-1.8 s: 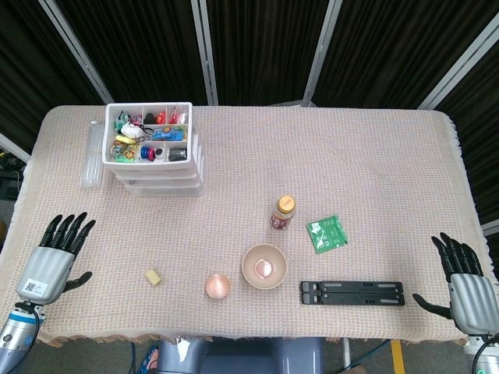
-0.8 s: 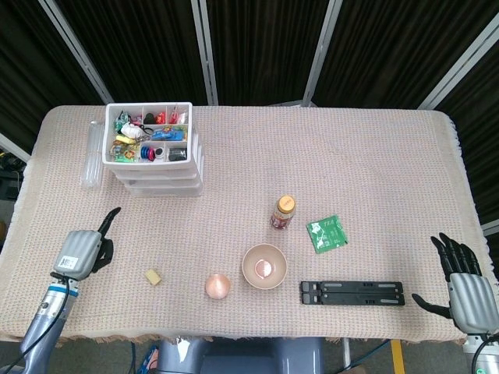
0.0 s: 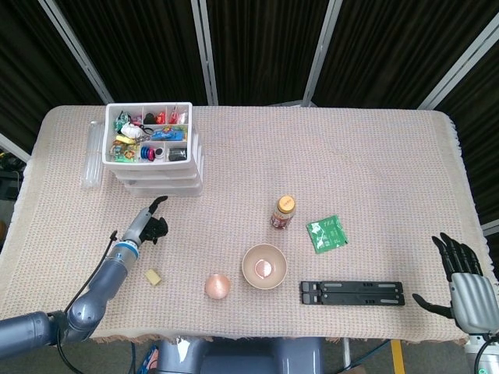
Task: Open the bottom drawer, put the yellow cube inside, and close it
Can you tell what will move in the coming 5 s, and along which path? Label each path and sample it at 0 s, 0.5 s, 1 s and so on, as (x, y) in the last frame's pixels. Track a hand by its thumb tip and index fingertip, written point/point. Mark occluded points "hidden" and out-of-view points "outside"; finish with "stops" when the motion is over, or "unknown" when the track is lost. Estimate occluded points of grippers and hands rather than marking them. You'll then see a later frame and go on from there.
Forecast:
left hand: (162, 232)/(167, 197) (164, 227)/(167, 195) (163, 226)/(165, 196) (166, 225)/(167, 195) (170, 223)/(173, 194) (175, 222)/(178, 193) (177, 225)/(181, 195) (177, 235)/(184, 206) (163, 240)/(173, 206) (146, 233)/(155, 196) (142, 231)/(151, 198)

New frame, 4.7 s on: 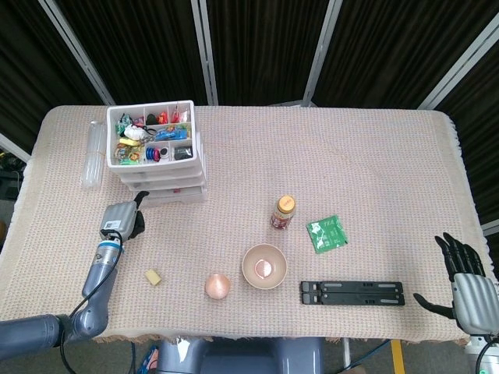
yellow cube: (153, 277) (153, 277) (153, 277) (153, 277) (153, 277) (153, 277) (153, 277) (155, 276) (157, 252) (163, 224) (173, 201)
translucent plastic drawer: (169, 186) (170, 189) (172, 201) (171, 207) stops
left hand: (140, 229)/(148, 192) (143, 233)/(152, 203) (144, 242)/(154, 217) (147, 248)/(151, 215) (146, 266)/(154, 235) (140, 285)/(154, 260) (145, 286)/(161, 263) (150, 283)/(163, 267) (152, 259)/(162, 244) (156, 230)/(165, 211) (154, 219)/(165, 199)

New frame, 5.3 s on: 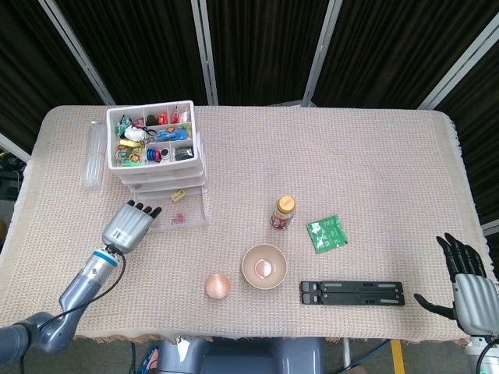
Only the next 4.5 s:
translucent plastic drawer: (171, 209) (171, 209) (171, 209) (170, 208) (169, 203) (169, 194) (169, 184) (169, 178) stops
left hand: (148, 227)/(160, 210) (156, 244)/(155, 227) (164, 246)/(164, 230) (168, 243)/(169, 229) (167, 237)/(166, 221) (167, 226)/(164, 209) (167, 215)/(162, 198) (167, 211)/(161, 194) (161, 216)/(160, 196) (129, 245)/(151, 206)

